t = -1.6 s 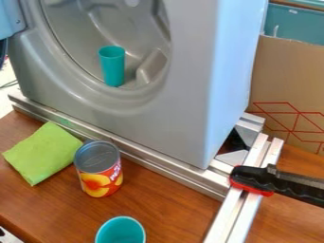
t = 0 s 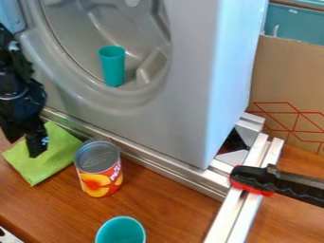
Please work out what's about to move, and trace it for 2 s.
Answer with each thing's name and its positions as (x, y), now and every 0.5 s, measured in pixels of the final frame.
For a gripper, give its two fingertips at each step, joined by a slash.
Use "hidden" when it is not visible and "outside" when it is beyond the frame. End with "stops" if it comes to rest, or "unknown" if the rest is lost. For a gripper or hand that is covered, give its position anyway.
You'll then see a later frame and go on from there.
green cloth: (43, 152) (42, 153) (42, 157) (29, 173) (13, 187)
black robot gripper: (13, 141)/(34, 156) (25, 147)/(46, 160) (24, 156)/(45, 169) (13, 173)/(31, 187) (0, 187)/(11, 203)

